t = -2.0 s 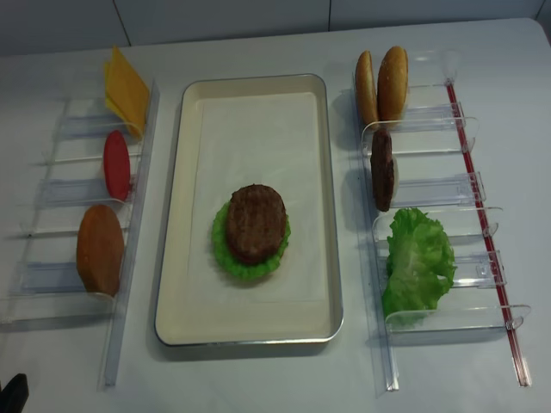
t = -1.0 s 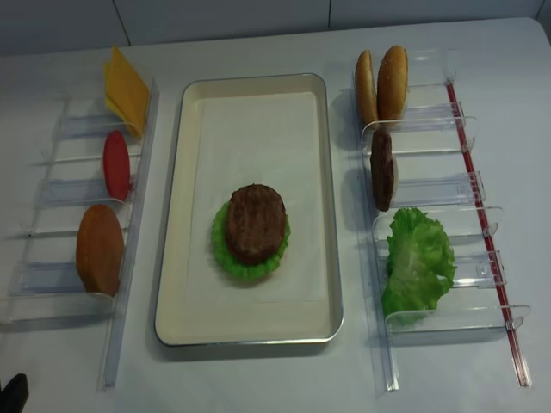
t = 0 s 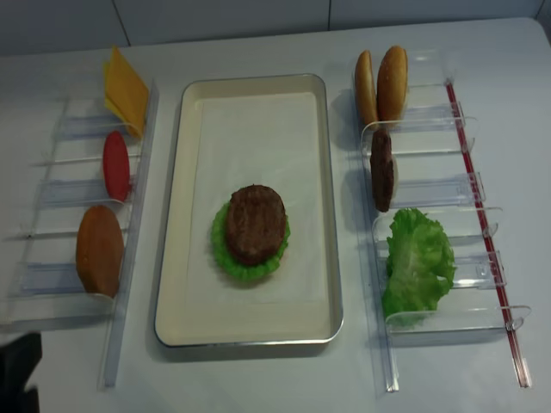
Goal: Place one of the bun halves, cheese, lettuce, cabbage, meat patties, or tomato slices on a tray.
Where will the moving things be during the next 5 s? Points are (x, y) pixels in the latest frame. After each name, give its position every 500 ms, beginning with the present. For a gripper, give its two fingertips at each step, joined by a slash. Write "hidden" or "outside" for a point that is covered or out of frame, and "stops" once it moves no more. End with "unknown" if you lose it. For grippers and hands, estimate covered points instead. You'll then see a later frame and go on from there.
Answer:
orange-yellow cheese slice: (127, 91) (127, 91) (127, 91) (127, 91) (127, 91) (127, 93) (127, 95) (123, 88) (110, 69) (113, 79) (152, 132)
black robot gripper: (38, 337)/(33, 334) (70, 191)/(60, 187) (105, 91)/(80, 89) (124, 64)/(91, 63) (128, 68)/(98, 66) (130, 76)/(103, 74) (125, 81)/(111, 79) (116, 74)/(110, 72) (102, 53)/(96, 51) (105, 64)/(100, 64) (141, 119)/(136, 121)

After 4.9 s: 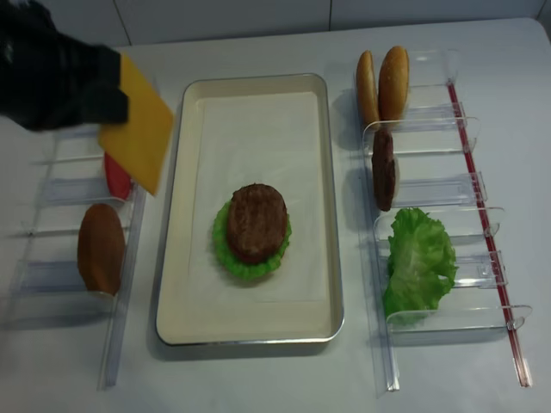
orange-yellow cheese slice: (136, 123) (201, 161) (232, 182) (244, 193) (256, 205) (261, 210) (260, 211) (260, 212) (257, 211) (254, 215) (254, 216)
black robot gripper: (127, 108)/(121, 110) (189, 152)/(185, 157) (218, 175)/(215, 181) (229, 187)/(226, 193) (240, 199)/(238, 205) (244, 205)/(242, 211) (244, 206)/(241, 212) (244, 206)/(241, 213) (241, 206)/(238, 212) (238, 211)/(235, 217) (243, 206)/(232, 219)

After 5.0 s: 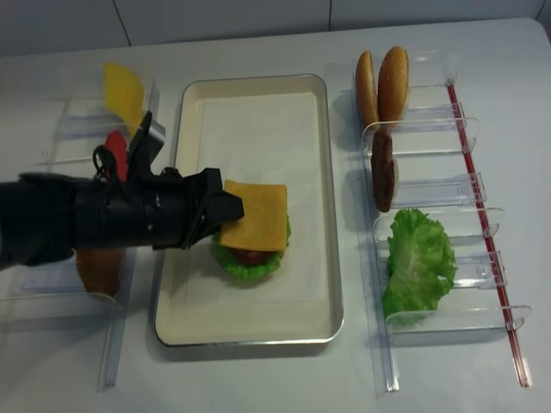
black robot gripper: (243, 206)/(232, 219) (240, 205)/(224, 219) (213, 201)/(197, 210) (186, 197)/(169, 201) (134, 204)/(120, 210) (82, 210)/(71, 219) (43, 215)/(34, 225) outside outside outside outside

